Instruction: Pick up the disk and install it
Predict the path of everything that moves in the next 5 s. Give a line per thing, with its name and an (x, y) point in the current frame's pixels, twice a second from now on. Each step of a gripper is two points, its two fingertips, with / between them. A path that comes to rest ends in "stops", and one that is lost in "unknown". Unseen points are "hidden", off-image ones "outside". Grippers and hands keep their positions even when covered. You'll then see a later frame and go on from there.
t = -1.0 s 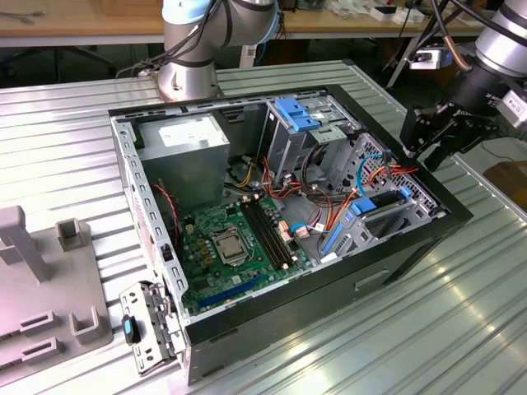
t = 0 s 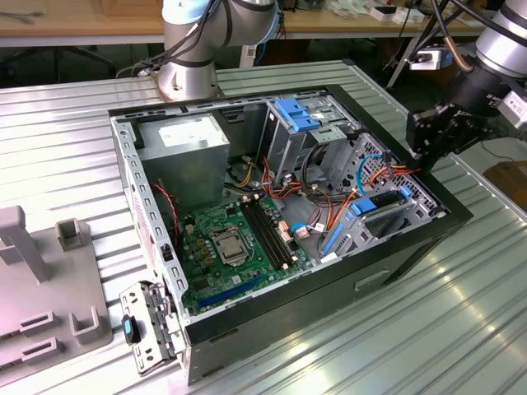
gripper: (413, 164)/(425, 164) (413, 163)/(426, 163) (416, 163)/(428, 163) (420, 162)/(425, 162) (423, 160)/(426, 160) (424, 158)/(428, 159) (423, 158)/(427, 159) (423, 158)/(427, 159) (423, 159)/(427, 160) (420, 160)/(425, 161) (418, 161)/(423, 161)

